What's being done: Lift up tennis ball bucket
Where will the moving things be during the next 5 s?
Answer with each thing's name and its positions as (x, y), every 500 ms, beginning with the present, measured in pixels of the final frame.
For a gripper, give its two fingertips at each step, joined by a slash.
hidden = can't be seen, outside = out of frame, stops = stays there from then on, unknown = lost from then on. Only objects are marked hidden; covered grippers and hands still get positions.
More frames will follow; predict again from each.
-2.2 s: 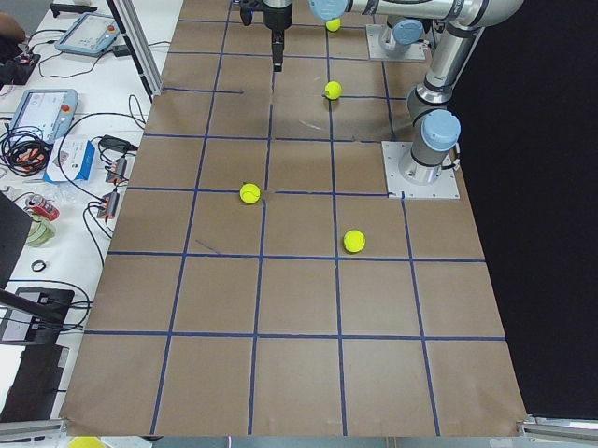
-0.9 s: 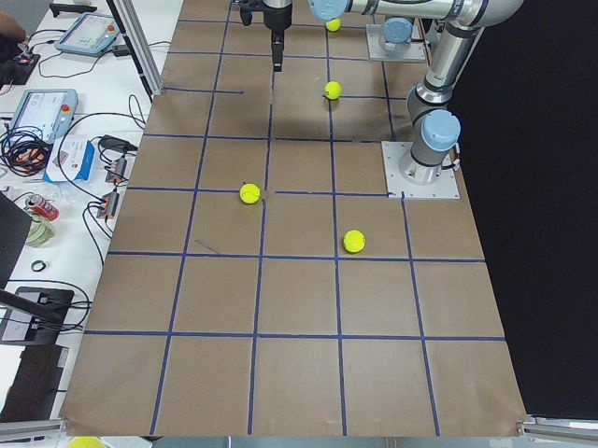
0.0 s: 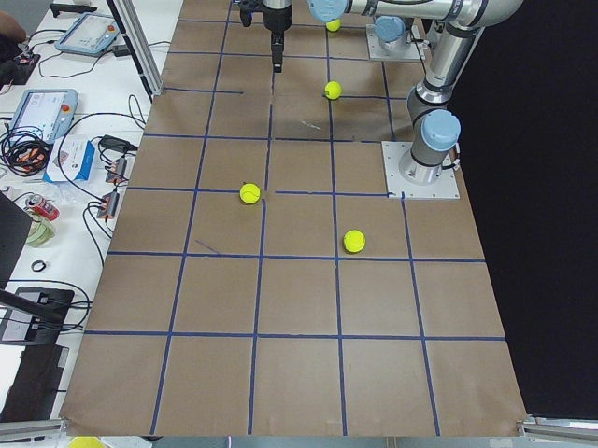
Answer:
white tennis ball can: hidden hidden hidden hidden hidden hidden hidden hidden (238, 29) (249, 60) (259, 92)
robot's right gripper: outside outside outside outside (242, 1)/outside (243, 1)/outside outside outside (234, 19)/(228, 15) (248, 77)/(239, 73) (268, 103)/(257, 99)

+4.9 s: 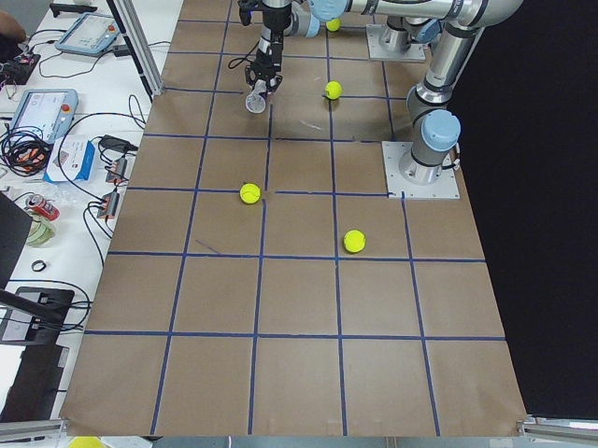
white tennis ball can: (260, 91) (258, 95) (255, 99) (249, 98) hidden hidden hidden (248, 98) hidden hidden hidden
robot's left gripper: (277, 71)/(278, 52) (277, 71)/(278, 52) (276, 71)/(277, 51) (274, 72)/(275, 52) (264, 93)/(263, 71) (247, 110)/(247, 86) (240, 125)/(240, 102) (243, 123)/(242, 99) (249, 117)/(246, 94) (251, 110)/(249, 98) (245, 85)/(245, 84)
robot's right gripper: (265, 99)/(253, 95) (274, 106)/(260, 101) (263, 79)/(242, 69) (261, 26)/(242, 15) outside outside outside stops

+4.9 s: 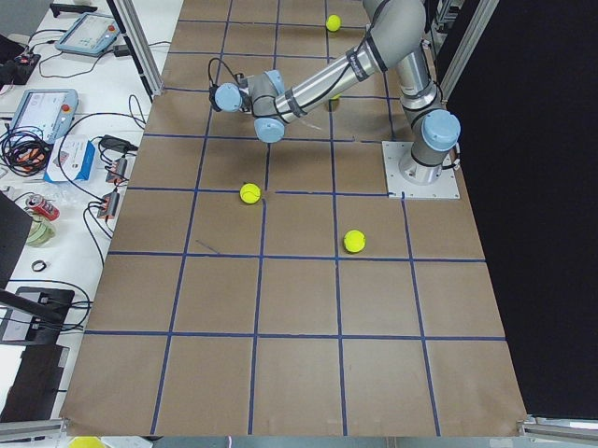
white tennis ball can: hidden hidden hidden (227, 99) (224, 110) (227, 117) (231, 123) (231, 117) (231, 111) stops
robot's left gripper: (247, 94)/(247, 90) (243, 74)/(243, 72) (240, 73)/(240, 71) (229, 79)/(229, 78) (226, 88)/(226, 87) (226, 101)/(227, 100) (232, 105)/(232, 104) (233, 104)/(234, 103) (235, 101)/(235, 100) (235, 87)/(235, 86) (232, 91)/(236, 85)

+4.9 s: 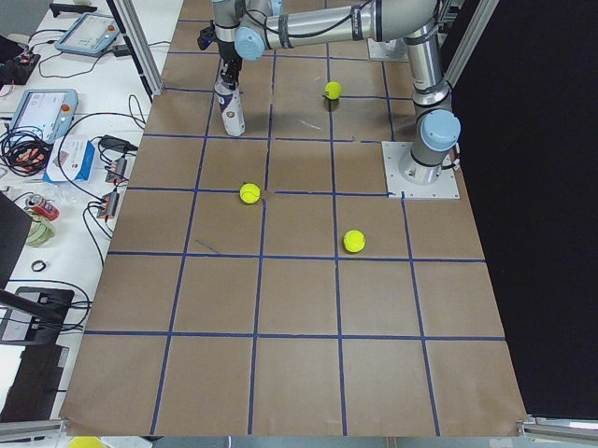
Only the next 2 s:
robot's left gripper: (234, 89)/(235, 87) (228, 85)/(237, 71) (245, 69)/(253, 52) (265, 64)/(268, 45) (267, 71)/(269, 51)

